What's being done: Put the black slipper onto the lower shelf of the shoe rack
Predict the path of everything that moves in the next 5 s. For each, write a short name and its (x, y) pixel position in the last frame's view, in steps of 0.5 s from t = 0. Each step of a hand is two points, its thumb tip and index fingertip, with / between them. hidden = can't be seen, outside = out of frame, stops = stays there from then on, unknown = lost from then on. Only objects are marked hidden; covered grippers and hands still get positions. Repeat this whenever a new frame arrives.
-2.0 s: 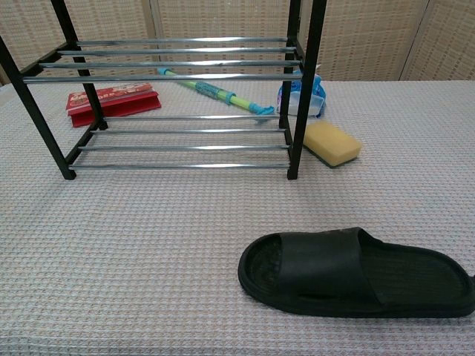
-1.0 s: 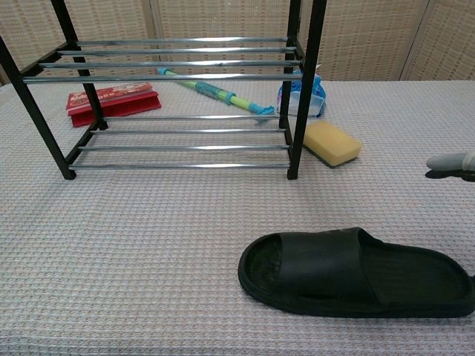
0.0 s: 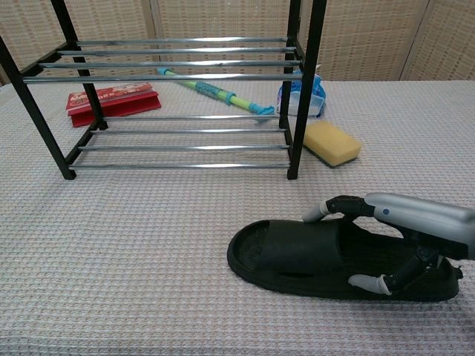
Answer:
black slipper: (341, 261) (297, 231) (242, 212) (212, 214) (212, 214) (212, 214) (209, 216) (203, 223) (199, 228) stops
right robot hand: (350, 280)/(304, 218) (298, 238)/(268, 188) (251, 218)/(230, 161) (246, 219)/(222, 133) (321, 207)/(282, 156) (303, 214)/(267, 169) (301, 226)/(265, 181) (290, 240)/(248, 189) (270, 241)/(221, 183) (393, 138)/(335, 64) outside

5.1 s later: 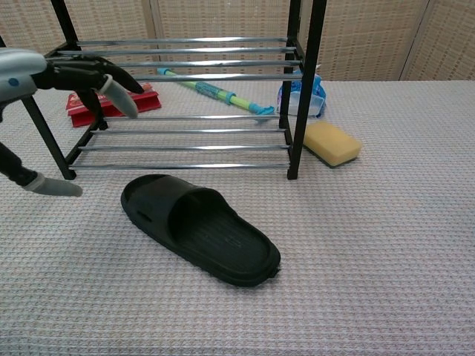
black slipper: (198, 228) (198, 228) (198, 228) (198, 228) (196, 229) (184, 233) (163, 239) (148, 240) stops
left robot hand: (79, 191)/(134, 115) (217, 244)/(255, 190) (271, 286)/(286, 226) (290, 291)/(292, 237) (292, 302)/(285, 247) (267, 317)/(247, 260) (219, 321)/(205, 262) (171, 307)/(184, 251) (90, 257)/(186, 228) (99, 267)/(195, 248) (113, 274)/(205, 257)

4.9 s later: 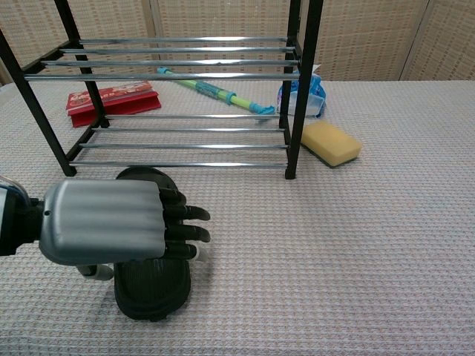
black slipper: (148, 240) (149, 243) (152, 245) (156, 244) (162, 224) (182, 186) (192, 163) (189, 146) (186, 138) (183, 139) (182, 142)
left robot hand: (112, 274)/(205, 257) (117, 274)/(206, 257) (121, 277)/(199, 266) (124, 279)/(201, 264) (130, 260)/(205, 245) (154, 220)/(224, 208) (169, 194)/(235, 182) (170, 174)/(229, 161) (168, 165)/(225, 153) (160, 160)/(221, 148) (154, 168)/(228, 154)

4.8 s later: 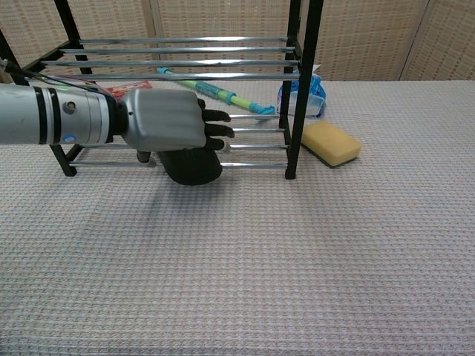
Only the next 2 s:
left robot hand: (154, 163)/(226, 149) (154, 175)/(230, 162) (144, 180)/(215, 167) (135, 183)/(209, 158) (72, 207)/(159, 159)

